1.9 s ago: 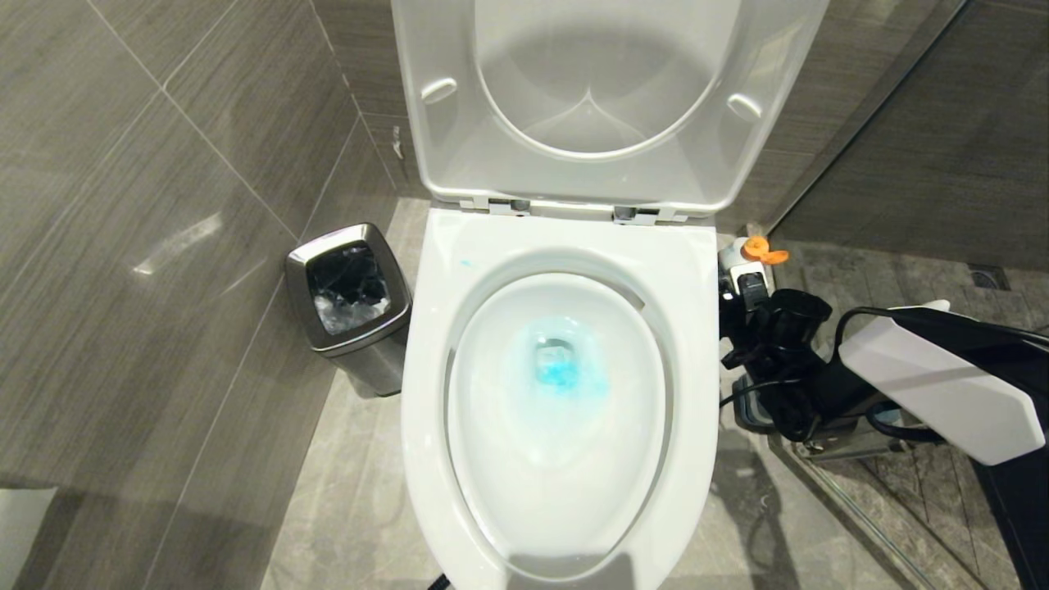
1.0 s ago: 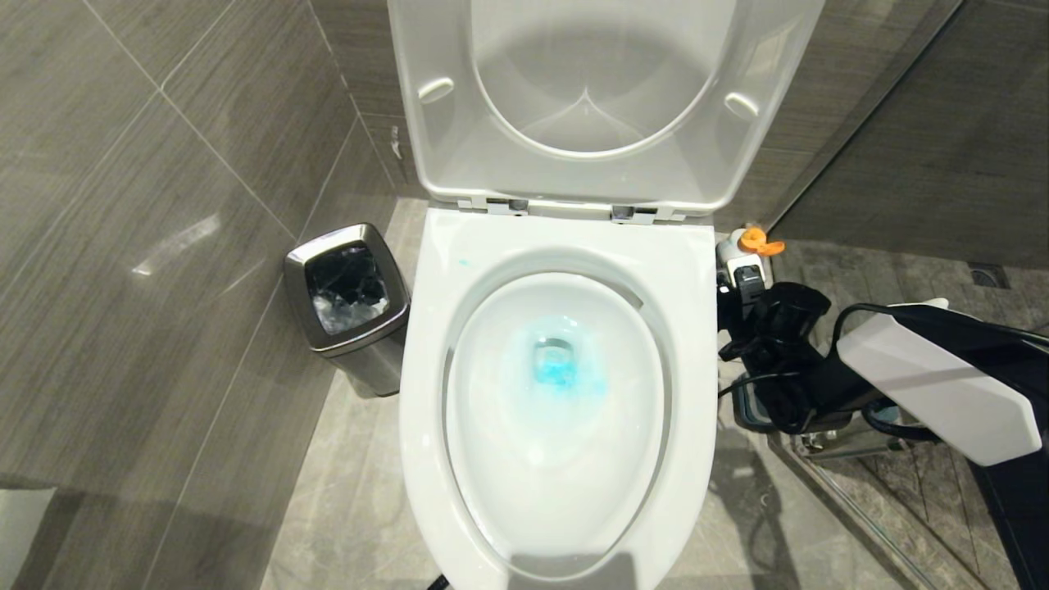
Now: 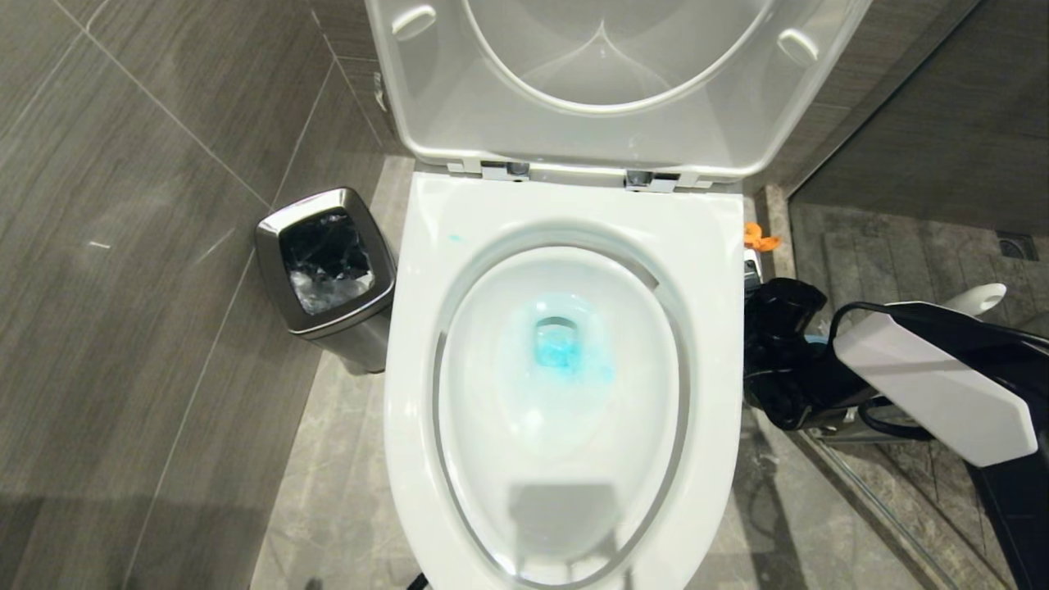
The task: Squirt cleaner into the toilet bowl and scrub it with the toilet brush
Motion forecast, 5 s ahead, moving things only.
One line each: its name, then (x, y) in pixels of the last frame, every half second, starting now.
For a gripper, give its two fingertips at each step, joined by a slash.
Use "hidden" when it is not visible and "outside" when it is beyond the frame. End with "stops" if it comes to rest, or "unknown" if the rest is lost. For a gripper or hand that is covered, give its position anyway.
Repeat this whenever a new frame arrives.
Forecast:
white toilet brush with black bristles: (892, 338) (921, 327) stops
robot's right gripper: (708, 274)/(733, 270) (707, 271)/(732, 266) (707, 260)/(731, 256) (699, 268)/(723, 266) (690, 276)/(713, 275) (689, 288)/(713, 287) (690, 294)/(713, 293) (687, 294)/(710, 291) (691, 291)/(714, 288) (697, 287)/(719, 284) (698, 283)/(721, 279)

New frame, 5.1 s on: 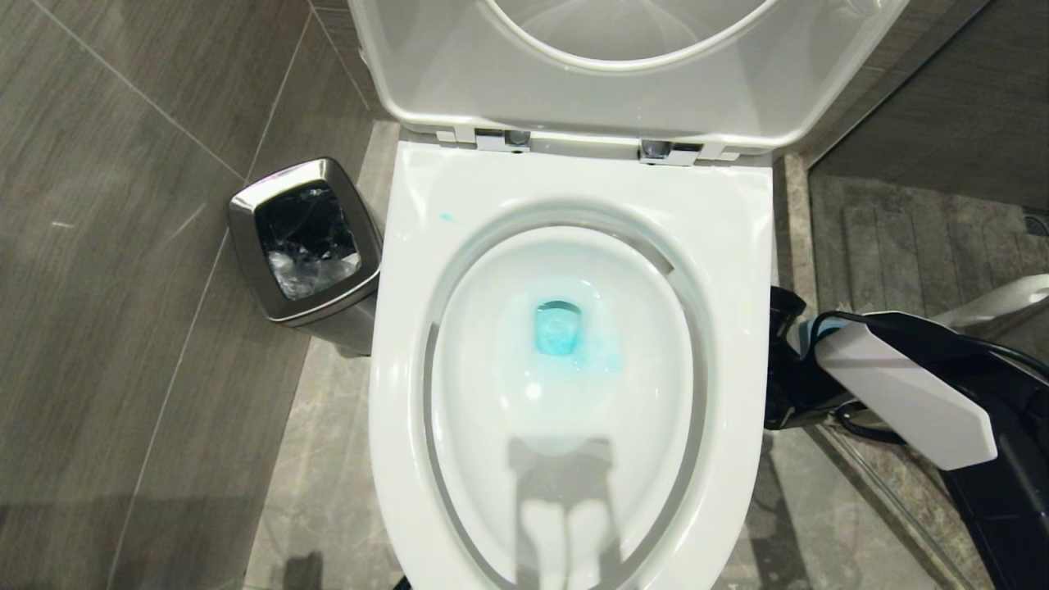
robot's right gripper: (698, 284)/(721, 280) (697, 279)/(720, 276) (694, 279)/(726, 275) (688, 275)/(736, 269) (687, 277)/(743, 269) (693, 282)/(754, 271) (700, 304)/(766, 291) (734, 325)/(811, 312) (796, 364)/(887, 352) (863, 304)/(946, 295) (924, 317)/(926, 316)

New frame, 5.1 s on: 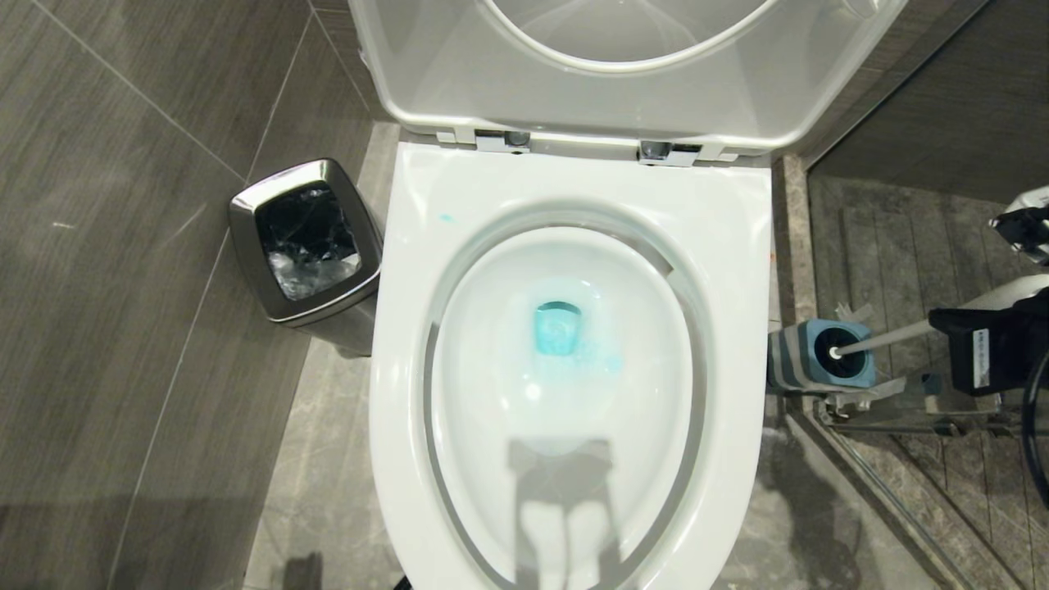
robot's right gripper: (940, 321)/(942, 321) (1047, 411)/(1047, 410) outside outside outside (960, 404)/(961, 404) (949, 413)/(950, 413) (952, 394)/(954, 394) (944, 391)/(946, 391) (911, 384)/(948, 386) (868, 367)/(952, 378)

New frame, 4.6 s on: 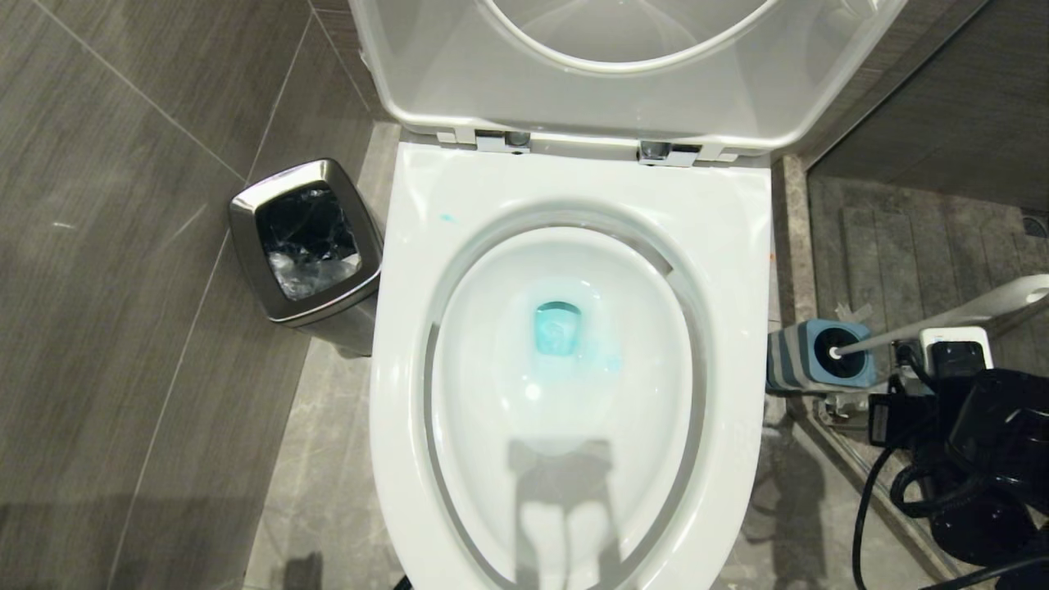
white toilet brush with black bristles: (926, 325) (926, 325) (926, 325) (926, 325) (926, 325) (926, 325) (926, 325) (925, 324) (910, 310) stops
robot's right gripper: (898, 383)/(950, 386) (864, 370)/(953, 381) (859, 386)/(961, 398) (847, 366)/(949, 385) (852, 335)/(954, 355) (870, 323)/(976, 344) (879, 317)/(985, 340) (875, 306)/(978, 325) (849, 289)/(947, 299) (856, 283)/(956, 290) (866, 283)/(968, 291)

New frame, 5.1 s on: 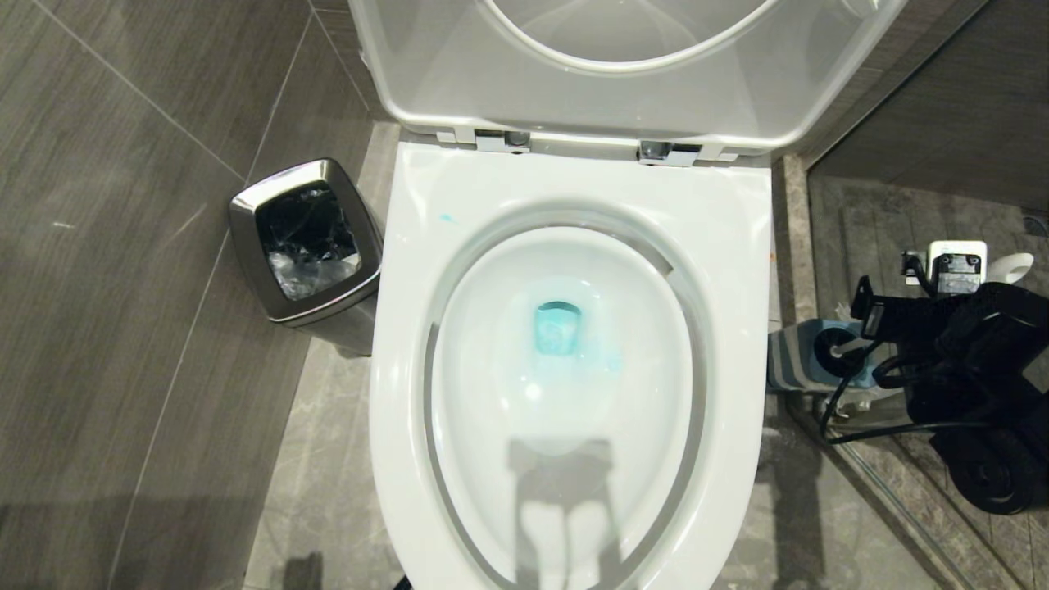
white toilet brush with black bristles: (915, 313) (905, 313) (908, 313) (899, 308) (915, 295) (942, 266) (961, 224) (980, 181) (999, 151) (1016, 126) (993, 104)
robot's right gripper: (867, 283)/(970, 291) (872, 284)/(975, 293) (895, 288)/(950, 291) (911, 291)/(933, 292) (927, 272)/(951, 273) (958, 245)/(982, 247) (978, 210)/(1000, 211) (979, 135)/(1002, 136) outside outside outside

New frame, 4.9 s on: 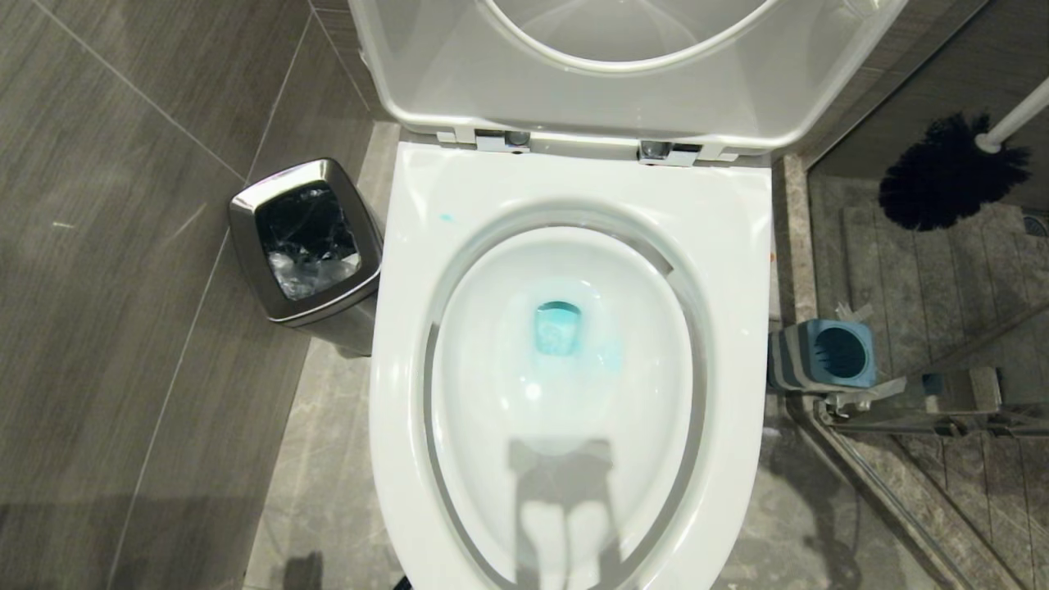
white toilet brush with black bristles: (1029, 108) (892, 94) (754, 79) (628, 70) (775, 180) (802, 199) (777, 190) (725, 177) (707, 176) (703, 187) (663, 206)
robot's right gripper: outside outside outside outside outside (837, 45)/(869, 37) (783, 70)/(814, 61) (708, 60)/(740, 52) (675, 85)/(707, 75) (689, 90)/(720, 81) (647, 137)/(672, 130)

